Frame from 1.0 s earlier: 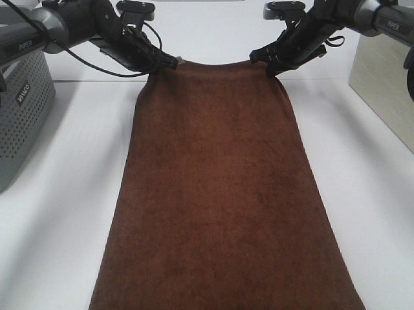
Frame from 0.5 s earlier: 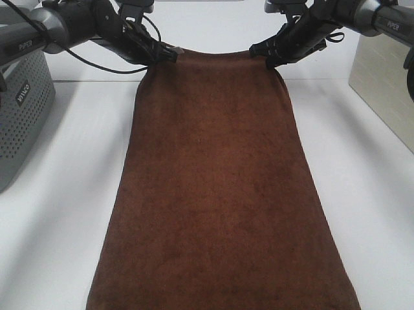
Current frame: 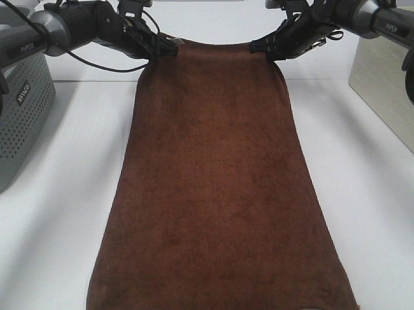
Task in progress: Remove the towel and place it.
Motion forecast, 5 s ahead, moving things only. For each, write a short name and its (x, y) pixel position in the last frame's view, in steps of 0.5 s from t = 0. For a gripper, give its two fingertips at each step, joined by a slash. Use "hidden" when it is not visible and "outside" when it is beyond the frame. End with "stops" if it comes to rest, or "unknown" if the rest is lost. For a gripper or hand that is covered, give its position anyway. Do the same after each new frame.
left gripper: (178, 47)/(177, 54) (179, 62)/(178, 68) (180, 69)/(179, 75) (180, 67)/(179, 73) (178, 69)/(176, 75) (173, 79)/(171, 87) outside outside outside outside outside
right gripper: (250, 45)/(252, 51) (248, 55)/(250, 61) (247, 66)/(248, 71) (246, 65)/(248, 70) (247, 64)/(250, 71) (249, 63)/(259, 73) outside outside outside outside outside

